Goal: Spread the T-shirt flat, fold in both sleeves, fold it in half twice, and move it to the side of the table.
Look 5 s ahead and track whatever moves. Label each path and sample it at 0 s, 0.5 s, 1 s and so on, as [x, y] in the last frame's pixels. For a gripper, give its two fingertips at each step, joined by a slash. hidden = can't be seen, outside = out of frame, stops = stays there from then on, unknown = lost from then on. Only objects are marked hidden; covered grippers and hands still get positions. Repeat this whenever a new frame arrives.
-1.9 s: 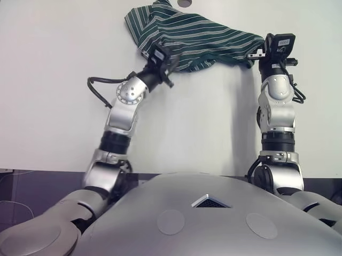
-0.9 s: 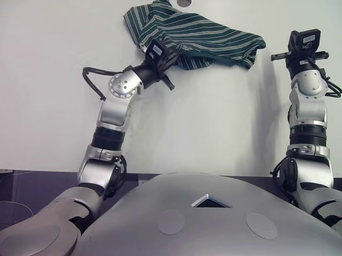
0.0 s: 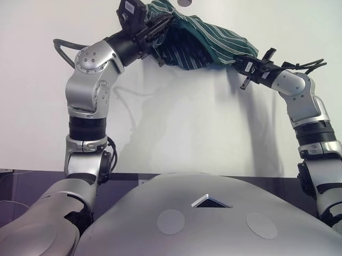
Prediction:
green striped T-shirt: [192, 37] [189, 24] [186, 12] [185, 20] [185, 59] [185, 98] [181, 86] [176, 74] [177, 75] [184, 70] [183, 72]
left gripper: [172, 14]/[174, 17] outside outside outside outside [129, 100]/[129, 109] [118, 60]/[122, 66] [107, 21]/[114, 22] [107, 83]/[108, 86] [124, 50]/[125, 53] [155, 74]/[154, 76]
right gripper: [233, 62]/[234, 56] outside outside outside outside [235, 109]/[235, 98] [226, 60]/[229, 52] [218, 10]/[223, 6] [215, 52]/[217, 50] [227, 41]/[229, 38] [251, 81]/[255, 77]

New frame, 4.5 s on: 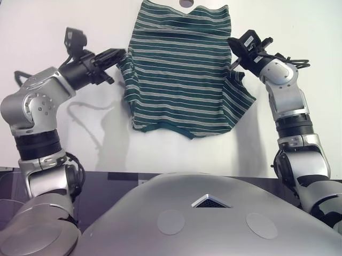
green striped T-shirt: [184, 70] [183, 72] [182, 73] [182, 72] [180, 70] [180, 70] [180, 69] [181, 65] [181, 56] [181, 56] [178, 53]
left gripper: [124, 50]/[125, 53] [155, 74]/[154, 76] [165, 85]/[163, 89] [160, 85]/[160, 90] [158, 74]/[158, 82] [152, 77]/[152, 84] [147, 80]/[147, 86] [144, 61]/[144, 66] [143, 25]/[143, 29] [171, 64]/[172, 67] [166, 58]/[165, 62]
right gripper: [227, 41]/[229, 38] [251, 81]/[255, 77] [253, 93]/[256, 89] [233, 89]/[235, 85] [200, 94]/[202, 87] [209, 89]/[211, 83] [219, 83]/[221, 79] [225, 61]/[227, 58] [225, 37]/[228, 33] [237, 17]/[240, 13] [222, 55]/[222, 52]

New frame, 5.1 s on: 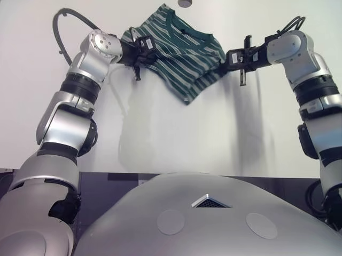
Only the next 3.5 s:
green striped T-shirt: [177, 53] [174, 54] [176, 60] [178, 67] [179, 70] [178, 61] [231, 66] [319, 79]
left gripper: [162, 54]/[162, 58] [146, 44]/[150, 55] [146, 50]/[149, 59] [146, 56]/[147, 62] [144, 55]/[144, 60] [133, 29]/[135, 33] [128, 29]/[129, 32] [125, 44]/[126, 47]
right gripper: [217, 66]/[217, 62] [226, 77]/[227, 68] [218, 75]/[219, 66] [211, 73]/[212, 65] [202, 68]/[203, 60] [186, 47]/[187, 42] [231, 55]/[233, 52] [317, 83]/[319, 81]

